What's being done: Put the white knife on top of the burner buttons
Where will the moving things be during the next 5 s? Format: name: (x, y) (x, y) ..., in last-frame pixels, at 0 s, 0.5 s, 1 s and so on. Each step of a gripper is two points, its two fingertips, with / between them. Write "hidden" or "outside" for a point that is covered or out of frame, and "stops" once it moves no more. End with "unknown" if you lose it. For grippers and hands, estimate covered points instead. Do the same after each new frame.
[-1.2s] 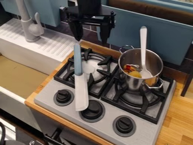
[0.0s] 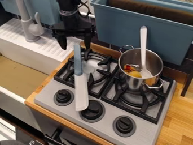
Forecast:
white knife with blue handle: (80, 79) (80, 79) (80, 79) (80, 81) (79, 83) (84, 82) (90, 82) (95, 77) (97, 83) (94, 88) (97, 94)
black robot gripper: (65, 50)/(88, 49) (66, 56)/(87, 55) (70, 61)/(88, 60) (69, 63)/(84, 62) (69, 66)/(80, 65) (68, 68)/(78, 64) (66, 72)/(76, 66) (67, 73)/(74, 65) (69, 79)/(76, 71) (66, 83)/(74, 76) (69, 89)/(77, 81)

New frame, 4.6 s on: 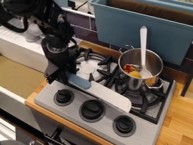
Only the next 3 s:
white knife with blue handle: (93, 88) (98, 96) (100, 100) stops
black robot gripper: (65, 84)/(74, 76) (70, 90)/(78, 82) (72, 95)/(81, 86) (71, 98)/(82, 87) (69, 90)/(86, 78) (66, 77)/(89, 67) (63, 68)/(88, 62)

